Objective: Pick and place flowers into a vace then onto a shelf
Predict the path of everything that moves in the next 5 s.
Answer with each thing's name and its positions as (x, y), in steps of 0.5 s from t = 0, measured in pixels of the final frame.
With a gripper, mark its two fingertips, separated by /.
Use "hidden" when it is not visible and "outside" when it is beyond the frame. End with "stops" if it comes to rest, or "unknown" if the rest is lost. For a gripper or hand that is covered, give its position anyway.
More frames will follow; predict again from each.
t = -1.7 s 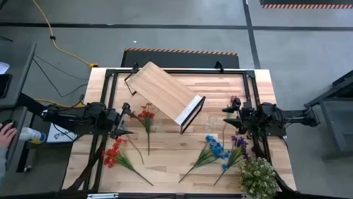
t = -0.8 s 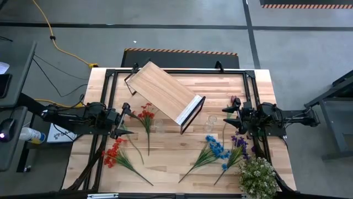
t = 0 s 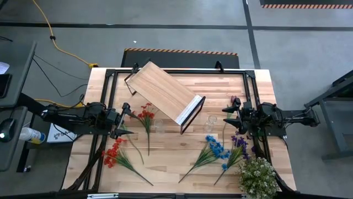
robot's left gripper: (139, 119)/(133, 134) (139, 119)/(133, 134) (138, 118)/(130, 131) (118, 101)/(104, 114) (104, 91)/(88, 106) (100, 88)/(83, 103) (101, 89)/(85, 104) (107, 92)/(93, 107) (109, 93)/(95, 108) (112, 95)/(98, 109) (115, 94)/(105, 107)
robot's right gripper: (223, 119)/(221, 110) (223, 119)/(221, 110) (223, 119)/(221, 110) (245, 105)/(240, 95) (277, 93)/(270, 81) (271, 79)/(269, 67) (255, 74)/(260, 68) (244, 90)/(251, 87) (239, 106)/(247, 104) (236, 112)/(245, 111) (231, 117)/(240, 118)

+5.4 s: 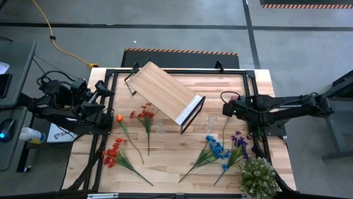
dark red tulip: (229, 118) (229, 118) (229, 118) (229, 118) (229, 118) (229, 118) (229, 118) (229, 117) (230, 117) (230, 111) (230, 99)
robot's right gripper: (227, 114)/(235, 116) (227, 111)/(235, 113) (227, 112)/(236, 114) (225, 112)/(234, 114) (226, 110)/(234, 112) (227, 110)/(234, 111) (229, 110)/(233, 111) (231, 110)/(231, 110) (230, 109)/(230, 109) (230, 102)/(230, 102) (231, 89)/(231, 89)

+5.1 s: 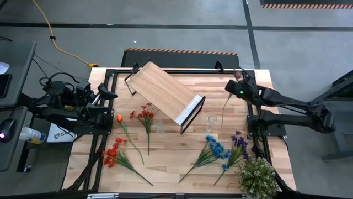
dark red tulip: (231, 97) (232, 83) (232, 79) (231, 76) (231, 72) (231, 85) (236, 97) (234, 98) (228, 95) (222, 92) (219, 90)
robot's right gripper: (232, 87)/(232, 87) (233, 76)/(233, 76) (236, 65)/(236, 65) (241, 60)/(241, 60) (228, 69)/(228, 69) (228, 85)/(228, 85) (235, 96)/(235, 96) (232, 99)/(232, 99) (227, 93)/(227, 93) (221, 90)/(221, 90) (218, 89)/(218, 89)

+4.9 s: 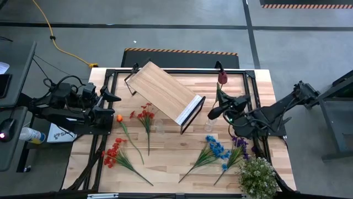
dark red tulip: (219, 91) (218, 92) (216, 94) (213, 97) (212, 101) (212, 110) (210, 113) (209, 113) (208, 106) stops
robot's right gripper: (218, 90)/(218, 90) (215, 91)/(215, 91) (213, 92)/(213, 92) (212, 94)/(212, 94) (210, 98)/(210, 98) (207, 102)/(209, 101) (204, 108)/(207, 106) (205, 115)/(208, 111) (211, 124)/(213, 121) (218, 145)/(220, 142) (226, 156)/(228, 154)

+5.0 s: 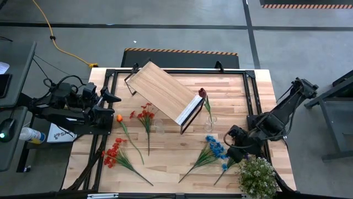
robot's left gripper: (122, 100)/(115, 112) (122, 102)/(116, 113) (122, 102)/(117, 113) (123, 104)/(117, 115) (123, 104)/(118, 116) (123, 106)/(117, 116) stops
robot's right gripper: (226, 156)/(228, 154) (224, 157)/(226, 155) (221, 157)/(223, 155) (210, 165)/(213, 164) (202, 169)/(203, 166) (200, 172)/(201, 168) (198, 168)/(197, 163) (198, 165)/(197, 160) (198, 165)/(197, 160) (198, 167)/(197, 159) (199, 168)/(196, 159)

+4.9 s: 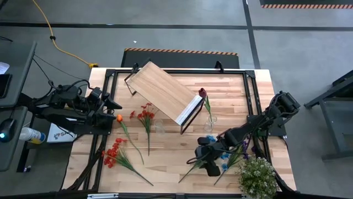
blue flower bunch: (208, 156) (208, 156) (208, 156) (207, 155) (206, 154) (205, 154) (205, 154) (206, 154) (206, 153) (203, 152) (201, 148)
robot's right gripper: (199, 169)/(196, 161) (199, 165)/(196, 157) (200, 169)/(195, 161) (201, 171)/(197, 163) (198, 168)/(195, 160) (195, 166)/(192, 157) (194, 164)/(192, 156) (194, 163)/(193, 158) (194, 162)/(194, 161) (190, 158)/(190, 158) (189, 149)/(189, 149)

